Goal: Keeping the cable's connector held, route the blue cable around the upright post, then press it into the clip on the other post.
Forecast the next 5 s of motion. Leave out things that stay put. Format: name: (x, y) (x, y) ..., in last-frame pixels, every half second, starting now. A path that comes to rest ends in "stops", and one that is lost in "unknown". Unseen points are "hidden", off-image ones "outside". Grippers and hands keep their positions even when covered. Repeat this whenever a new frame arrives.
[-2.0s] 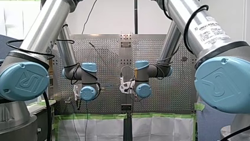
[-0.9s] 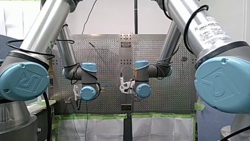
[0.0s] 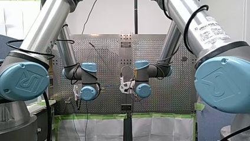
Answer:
robot's left gripper: (98, 86) (98, 86) (98, 86) (98, 86) (98, 86) (98, 86) (98, 86) (98, 86) (98, 86) (97, 89) (96, 90)
robot's right gripper: (134, 83) (134, 83) (134, 83) (134, 83) (134, 83) (134, 83) (134, 83) (134, 83) (134, 83) (136, 86) (139, 101)

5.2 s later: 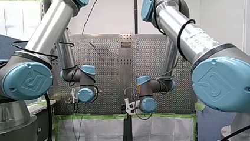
thin blue cable: (87, 115) (87, 111) (86, 106) (86, 100) (86, 96) (85, 92) (82, 88) stops
robot's left gripper: (96, 90) (97, 83) (95, 77) (95, 65) (92, 57) (90, 50) (87, 44) (83, 40) (83, 39) (84, 42) (86, 51)
robot's right gripper: (140, 105) (137, 98) (132, 81) (130, 65) (127, 57) (124, 51) (121, 44) (120, 40) (119, 40) (119, 45) (120, 49)

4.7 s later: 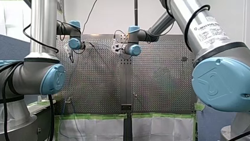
thin blue cable: (80, 86) (82, 86) (83, 87) (84, 87) (87, 89) (89, 90) (90, 90) (91, 87) (92, 86) (94, 85) (96, 84)
robot's left gripper: (84, 45) (86, 52) (85, 53) (86, 59) (87, 62) (87, 62) (87, 62) stops
robot's right gripper: (120, 47) (120, 51) (120, 65) (121, 75) (123, 87) (125, 99) (128, 108) (132, 116) (137, 129) outside (146, 135)

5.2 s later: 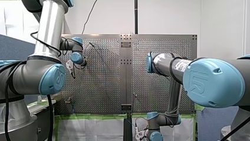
robot's left gripper: (85, 62) (84, 62) (84, 62) (84, 62) (85, 62) (85, 63) (85, 65) (86, 67) (86, 70) (87, 73) (89, 76)
robot's right gripper: (147, 132) (148, 122) (149, 113) (152, 110) (153, 111) stops

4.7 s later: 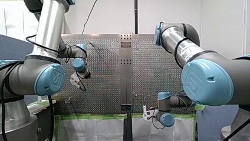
robot's left gripper: (88, 76) (89, 74) (88, 70) (86, 69) (83, 60) (80, 45) (83, 38) (85, 33) (84, 37) stops

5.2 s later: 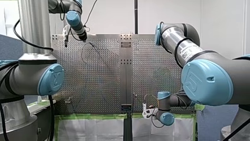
robot's left gripper: (86, 38) (87, 38) (93, 42) (102, 43) (109, 46) (106, 50) (102, 53) (99, 55) (100, 57) stops

